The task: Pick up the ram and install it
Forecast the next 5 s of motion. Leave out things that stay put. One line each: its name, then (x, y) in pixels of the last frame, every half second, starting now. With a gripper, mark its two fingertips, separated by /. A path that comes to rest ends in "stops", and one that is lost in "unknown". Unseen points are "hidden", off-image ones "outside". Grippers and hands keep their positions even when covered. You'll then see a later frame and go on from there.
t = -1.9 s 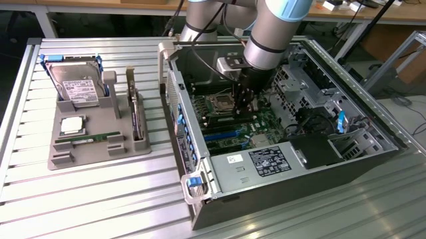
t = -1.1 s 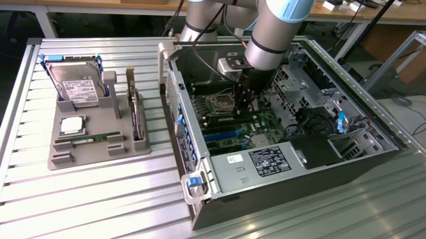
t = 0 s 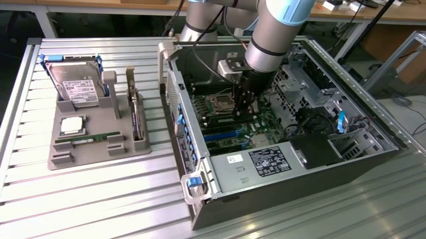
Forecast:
gripper: (235, 116)/(236, 117) (236, 113)/(237, 116) (238, 110)/(238, 112) (250, 110)/(250, 110) (266, 108)/(266, 108) (272, 102)/(272, 102) (274, 98)/(274, 98) (271, 99)/(271, 99) (260, 104)/(260, 104) (255, 109)/(255, 109) (253, 113)/(253, 113)

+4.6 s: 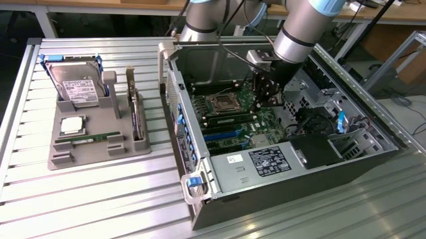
gripper: (254, 110)/(254, 110) (253, 113)/(253, 113) (248, 111)/(248, 111) (231, 114)/(231, 114) (215, 116)/(215, 116) (214, 119)/(214, 119) (221, 115)/(221, 115) (239, 112)/(239, 112) (256, 109)/(256, 109) (267, 103)/(267, 103) (272, 94)/(272, 94)

